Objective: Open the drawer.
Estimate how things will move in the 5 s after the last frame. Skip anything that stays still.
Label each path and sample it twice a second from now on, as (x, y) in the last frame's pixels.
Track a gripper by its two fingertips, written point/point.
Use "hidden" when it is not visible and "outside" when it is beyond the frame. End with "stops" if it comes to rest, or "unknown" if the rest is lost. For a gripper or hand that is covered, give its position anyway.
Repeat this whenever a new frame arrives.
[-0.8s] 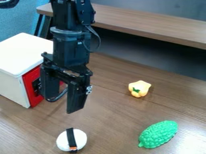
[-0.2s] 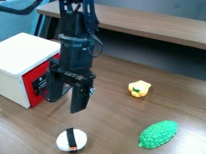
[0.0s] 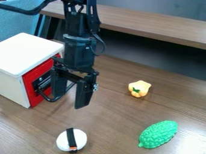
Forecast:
red-fronted wooden drawer with black handle: (33, 73) (33, 73) (33, 73) (33, 73) (33, 73) (33, 73) (42, 77) (55, 83) (60, 87) stops
blue cloth: hidden hidden hidden hidden hidden hidden (40, 69) (48, 74) (53, 78) stops
black robot gripper: (59, 96)/(81, 107) (66, 92)/(88, 104) (67, 89)/(88, 102) (61, 84)/(80, 97) (57, 83)/(75, 96) (58, 93)/(76, 104) (73, 98)/(90, 109) (90, 107)/(106, 120) (95, 109)/(112, 123) (94, 105)/(113, 120) (92, 96)/(112, 110)

